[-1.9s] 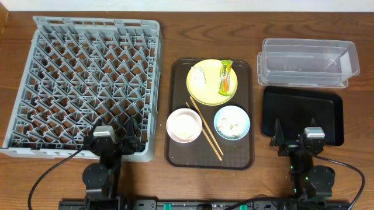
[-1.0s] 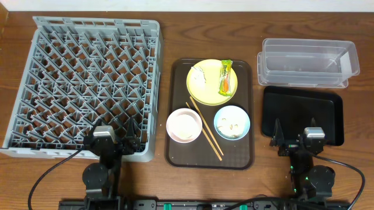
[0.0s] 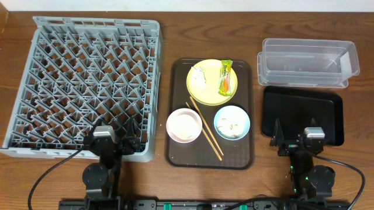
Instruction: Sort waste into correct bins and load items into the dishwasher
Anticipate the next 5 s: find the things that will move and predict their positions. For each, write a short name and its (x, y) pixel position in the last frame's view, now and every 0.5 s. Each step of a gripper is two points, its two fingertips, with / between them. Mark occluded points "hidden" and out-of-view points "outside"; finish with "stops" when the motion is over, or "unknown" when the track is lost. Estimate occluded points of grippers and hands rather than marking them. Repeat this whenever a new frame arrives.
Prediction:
robot's left gripper: (102, 120)/(132, 119) (102, 120)/(132, 119) (106, 125)/(133, 121) (99, 113)/(128, 106) (101, 115)/(130, 108) (102, 118)/(131, 111) (97, 124)/(127, 115) (97, 128)/(127, 118) stops
robot's right gripper: (278, 119)/(310, 120) (278, 119)/(310, 120) (278, 119)/(309, 120) (285, 101)/(319, 104) (280, 84)/(313, 85) (274, 75)/(307, 75) (239, 75)/(267, 68) (214, 73)/(238, 69) (214, 81)/(234, 81) (225, 84)/(225, 84) (282, 49)/(283, 49)

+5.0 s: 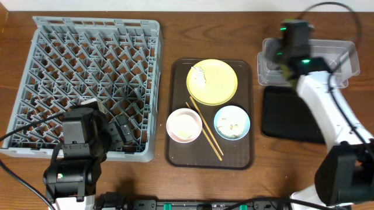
crumpled white tissue: (199, 76) (199, 76) (199, 76) (199, 76) (199, 75) hidden (294, 63) hidden (295, 64) stops
robot's left gripper: (97, 131)/(127, 121) (97, 131)/(127, 121) (97, 131)/(127, 121) (98, 131)/(127, 121) (98, 132)/(127, 122) (98, 132)/(127, 122) (98, 132)/(127, 122) (98, 131)/(127, 121) (109, 130)/(138, 121) stops
robot's right gripper: (282, 49)/(283, 49) (285, 40)/(303, 54) (211, 59)/(234, 55) (194, 80)/(211, 75) (204, 80)/(204, 80) (270, 48)/(271, 49) (295, 52)/(310, 61) (265, 85)/(283, 88) (242, 105)/(259, 101) (216, 124)/(226, 119) (212, 129)/(216, 128)

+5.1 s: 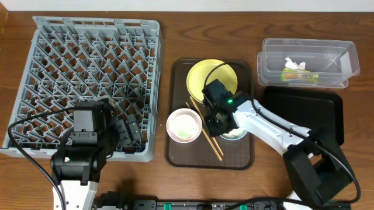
light blue bowl: (232, 122) (252, 114) (272, 105) (279, 102) (279, 101) (291, 100) (303, 98) (292, 98) (284, 97) (267, 90) (224, 75)
rice and food scraps: (231, 124) (252, 116) (273, 109) (283, 108) (285, 111) (290, 112) (296, 112) stops
robot's right gripper: (214, 130)/(216, 129) (224, 124)/(224, 124) (258, 100)/(258, 100) (273, 97)/(273, 97) (280, 92)/(280, 92) (296, 87)/(296, 87) (316, 90)/(316, 90) (290, 98)/(290, 98) (288, 93)/(288, 93) (254, 91)/(254, 91) (207, 84)/(207, 84)

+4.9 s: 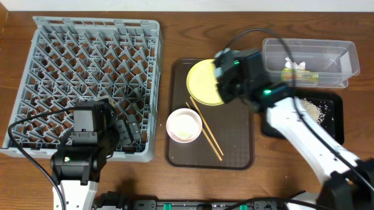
light blue bowl: (229, 73) (212, 83) (207, 86) stops
white cup: (184, 125) (184, 125) (184, 125) (184, 125) (191, 111) (195, 98) (196, 88) (198, 79) (199, 80) (200, 80) (180, 84)
robot's left gripper: (108, 131)/(138, 122) (108, 131)/(138, 122) (108, 131)/(138, 122) (108, 131)/(138, 122) (108, 131)/(138, 122) (134, 107)/(159, 102) (173, 83)/(185, 88) (194, 78)/(204, 90) (199, 77)/(206, 87) (199, 76)/(205, 85) (191, 81)/(199, 88)
robot's right gripper: (216, 80)/(216, 80) (199, 97)/(201, 95) (195, 98)/(204, 90) (188, 123)/(193, 118) (195, 116)/(195, 116) (225, 66)/(225, 66) (205, 72)/(205, 72) (202, 74)/(202, 74) (202, 76)/(202, 76) (200, 78)/(200, 78) (206, 75)/(207, 73)

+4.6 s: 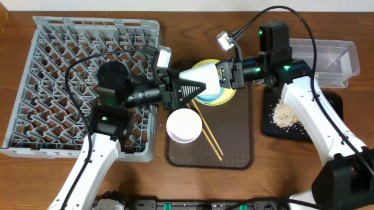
white cup: (200, 80) (173, 86) (145, 92) hidden (101, 120) (105, 124) stops
robot's left gripper: (199, 76)/(205, 85) (181, 79)/(190, 84) (129, 99)/(145, 93) (84, 122)/(103, 111) (89, 124)/(107, 114) (86, 120)/(111, 106) (142, 104)/(170, 103) (186, 125)/(208, 134) (195, 133)/(203, 137) (196, 134)/(202, 137) (197, 134)/(200, 135)
robot's right gripper: (200, 78)/(200, 77) (216, 70)/(217, 69) (235, 84)/(243, 84) (253, 88)/(263, 87) (254, 90)/(264, 89) (257, 91)/(270, 90) (273, 88)/(299, 90) stops

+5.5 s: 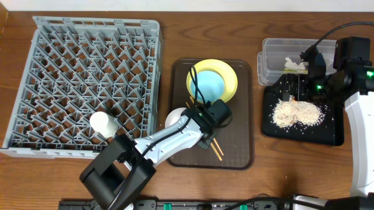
pale pink bowl: (182, 124) (175, 117) (151, 91) (139, 87) (132, 85) (121, 88) (115, 98) stops
robot's left gripper: (197, 135)/(198, 136) (192, 128)/(193, 128) (172, 100)/(173, 101) (144, 85)/(145, 85) (132, 78)/(132, 77) (109, 84)/(110, 81) (96, 91)/(102, 79) (118, 68)/(142, 66) (178, 52)/(205, 58) (211, 76)/(233, 85) (213, 87)/(227, 93)
robot's right gripper: (272, 89)/(299, 92) (272, 89)/(299, 92) (272, 89)/(299, 92) (272, 89)/(299, 92) (272, 90)/(299, 92) (272, 90)/(299, 93) (272, 91)/(298, 94) (280, 92)/(309, 97) (287, 93)/(317, 101) stops

